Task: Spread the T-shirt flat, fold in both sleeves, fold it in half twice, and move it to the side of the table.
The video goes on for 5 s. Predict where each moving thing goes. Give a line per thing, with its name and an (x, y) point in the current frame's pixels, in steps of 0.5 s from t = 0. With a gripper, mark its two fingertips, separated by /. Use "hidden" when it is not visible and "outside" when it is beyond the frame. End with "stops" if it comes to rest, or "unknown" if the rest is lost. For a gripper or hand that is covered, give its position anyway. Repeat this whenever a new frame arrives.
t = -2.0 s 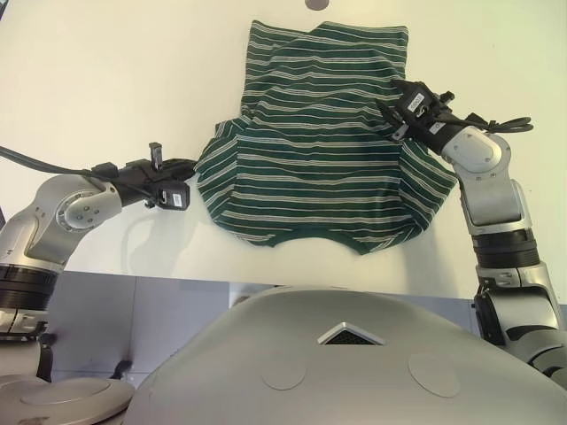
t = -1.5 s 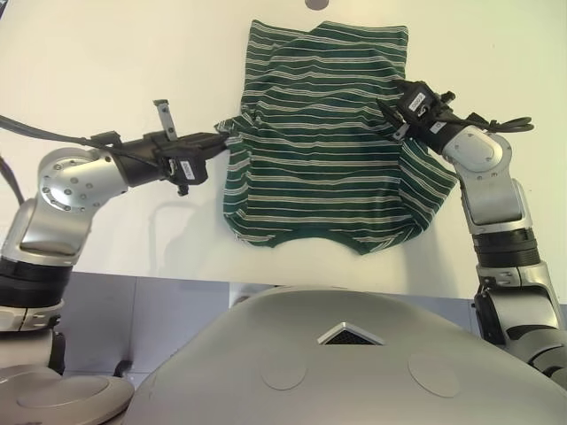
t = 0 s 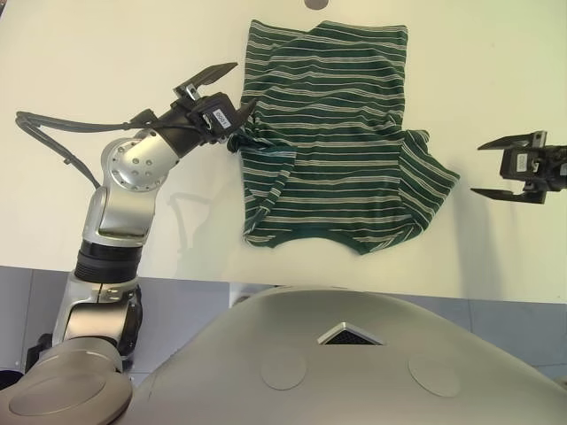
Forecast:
green striped T-shirt: (332, 138) (331, 138) (331, 138) (328, 137) (323, 135) (322, 134) (322, 134) (320, 134) (320, 150) (321, 148) (322, 118)
left gripper: (237, 63)/(258, 98) (237, 66)/(257, 101) (235, 66)/(253, 102) (239, 67)/(256, 103) (244, 69)/(261, 105) (232, 160)/(240, 191) (245, 206)/(245, 233) (250, 219)/(249, 229) (241, 231)/(240, 237) (235, 201)/(235, 207) (239, 108)/(239, 114)
right gripper: (477, 148)/(470, 189) (445, 169)/(442, 191) (448, 165)/(449, 174) (417, 159)/(417, 173) (376, 151)/(375, 176) (397, 205)/(401, 236) (378, 214)/(385, 246) (370, 219)/(373, 232) (381, 236)/(384, 243) (395, 205)/(396, 212) (400, 109)/(398, 117)

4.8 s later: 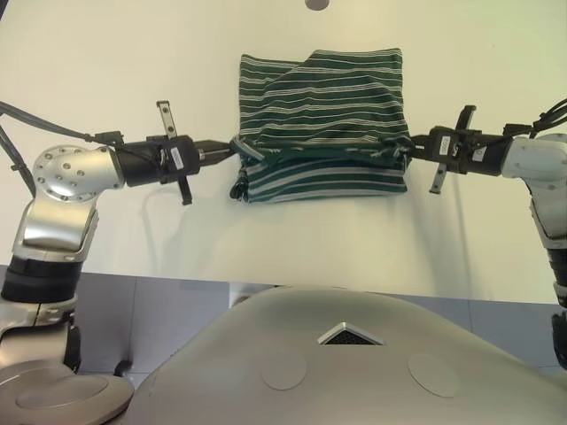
green striped T-shirt: (322, 127) (321, 106) (321, 89) (319, 78) (313, 75) (308, 86) (299, 136) (301, 139) (300, 146) (301, 146) (325, 124)
left gripper: (237, 144)/(237, 151) (240, 53)/(242, 58) (238, 44)/(241, 49) (207, 30)/(222, 34) (131, 8)/(176, 10) (95, 3)/(156, 3) (86, 15)/(148, 7) (97, 18)/(159, 10) (105, 25)/(165, 19) (106, 18)/(167, 12) (123, 18)/(182, 15)
right gripper: (403, 142)/(402, 150) (395, 60)/(392, 68) (390, 44)/(386, 52) (401, 27)/(384, 33) (437, 8)/(388, 11) (374, 26)/(347, 70) (326, 110)/(320, 163) (400, 0)/(364, 55) (376, 151)/(381, 200) (272, 2)/(307, 99) (309, 26)/(281, 63)

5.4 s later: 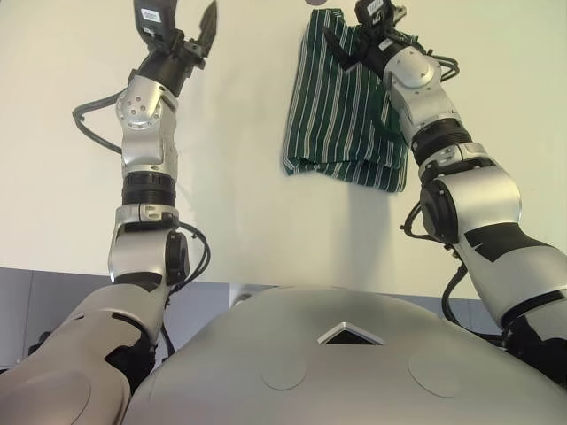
green striped T-shirt: (352, 105) (352, 105) (352, 105) (352, 105) (352, 104) (343, 112) (338, 150) (344, 123) (351, 96) (358, 91) (370, 82)
left gripper: (154, 0)/(215, 1) (266, 124)/(269, 161) (278, 125)/(280, 158) (288, 130)/(288, 156) (295, 138)/(291, 150) (291, 161)/(289, 167) (260, 182)/(260, 188) (277, 109)/(278, 114) (293, 35)/(296, 41) (288, 47)/(298, 59) (219, 35)/(254, 42)
right gripper: (369, 0)/(322, 26) (400, 132)/(401, 190) (392, 145)/(393, 195) (393, 147)/(395, 188) (388, 158)/(390, 177) (388, 164)/(388, 172) (406, 192)/(407, 200) (412, 139)/(412, 147) (419, 87)/(417, 93) (419, 82)/(415, 92) (481, 55)/(433, 63)

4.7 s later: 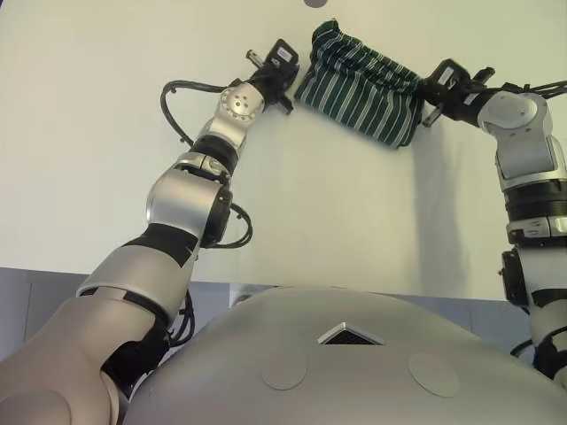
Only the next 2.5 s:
green striped T-shirt: (361, 89) (377, 78) (381, 75) (449, 87) (544, 106) (540, 104)
left gripper: (285, 51)/(299, 66) (175, 25)/(225, 26) (130, 20)/(190, 11) (110, 22)/(174, 7) (141, 17)/(206, 8) (172, 0)/(240, 0)
right gripper: (419, 81)/(415, 91) (523, 37)/(446, 43) (439, 38)/(382, 65) (460, 53)/(414, 83) (539, 45)/(480, 61) (496, 0)/(422, 17)

